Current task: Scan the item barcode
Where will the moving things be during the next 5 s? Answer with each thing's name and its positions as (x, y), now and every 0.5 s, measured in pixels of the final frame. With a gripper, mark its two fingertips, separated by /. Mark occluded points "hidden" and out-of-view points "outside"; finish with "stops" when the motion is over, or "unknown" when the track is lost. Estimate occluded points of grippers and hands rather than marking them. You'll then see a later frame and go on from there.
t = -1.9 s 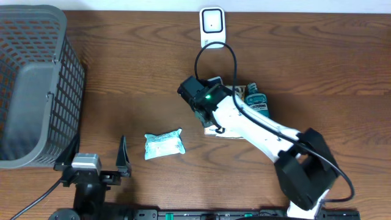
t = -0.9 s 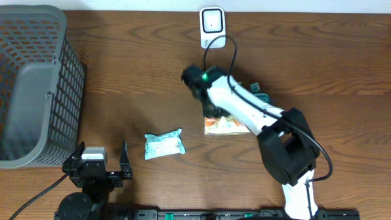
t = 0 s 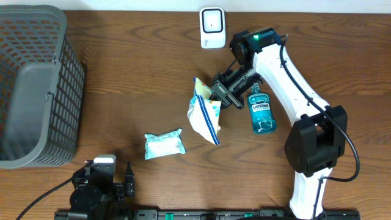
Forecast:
white snack bag: (205, 111) (208, 92) (224, 77) (239, 62) (224, 75) (223, 72) (225, 22) (217, 17) (209, 5) (225, 7) (364, 54)
robot's right gripper: (203, 112)/(203, 112) (207, 89)/(207, 89) (232, 72)/(232, 72) (245, 66)/(245, 66) (213, 77)/(213, 77) (223, 84)/(223, 84) (228, 14)/(228, 14) (212, 18)/(212, 18) outside (230, 10)/(230, 10) (373, 57)/(373, 57)

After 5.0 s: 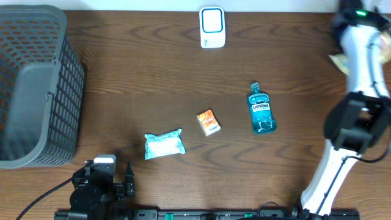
white snack bag: (364, 54) (370, 79) (377, 104) (379, 109) stops
robot's right gripper: (373, 57)/(373, 57) (382, 76)/outside (313, 51)/(335, 74) (274, 71)/(311, 79) (247, 114)/(277, 114) (245, 114)/(273, 112) (252, 114)/(272, 111) (260, 103)/(265, 102) (259, 104)/(265, 103) stops

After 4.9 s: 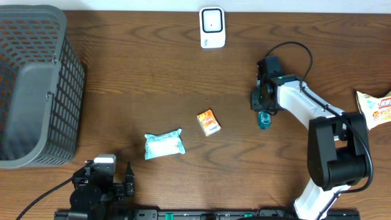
teal Listerine bottle: (263, 106) (250, 107) (242, 117) (237, 122) (235, 125) (234, 125) (234, 125) (234, 125) (234, 124) (236, 119) (242, 108)
robot's right gripper: (257, 105)/(264, 105) (242, 108)/(248, 108) (230, 121)/(234, 121) (228, 122)/(235, 121) (229, 121)/(238, 120) (235, 113)/(247, 113) (237, 115)/(257, 110) (223, 138)/(251, 126) (228, 136)/(250, 123) (242, 130)/(252, 125) (247, 126)/(251, 123)

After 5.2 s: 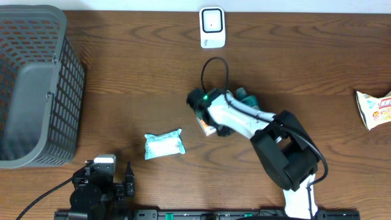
teal Listerine bottle: (244, 104) (256, 99) (254, 95) (263, 101) (267, 109) (261, 114) (244, 85) (225, 77) (196, 55) (199, 61) hidden
robot's right gripper: (239, 125)/(243, 123) (239, 130)/(249, 127) (241, 102)/(267, 92) (249, 90)/(272, 83) (247, 95)/(262, 88) (248, 96)/(254, 94) (236, 64)/(242, 62) (217, 59)/(223, 57) (190, 44)/(196, 41) (195, 51)/(201, 49) (209, 54)/(219, 56)

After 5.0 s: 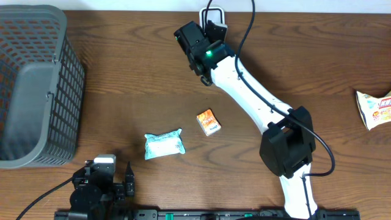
teal Listerine bottle: hidden hidden (212, 64) (213, 64) (212, 63) (209, 60) (209, 61) (209, 62) (209, 62) (210, 64) (217, 73)
robot's right gripper: (208, 54)/(219, 57) (203, 56)/(226, 59) (200, 67)/(223, 44) (209, 68)/(225, 47) (207, 63)/(219, 49) (208, 61)/(212, 57) (201, 68)/(221, 52) (195, 52)/(220, 33) (193, 52)/(218, 37) (198, 53)/(211, 46) (204, 57)/(211, 54)

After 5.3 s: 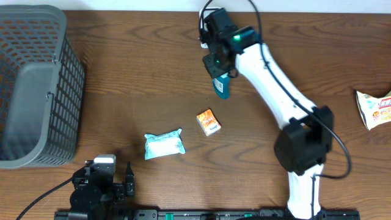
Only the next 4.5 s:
teal Listerine bottle: (221, 79) (224, 92) (227, 105) (236, 82) (242, 58) hidden (215, 62) hidden (229, 34) (235, 28)
robot's right gripper: (213, 68)/(220, 65) (223, 86)/(230, 84) (227, 95)/(232, 93) (234, 67)/(241, 64) (229, 30)/(238, 26) (227, 51)/(233, 47) (224, 60)/(231, 57) (227, 34)/(234, 31) outside outside

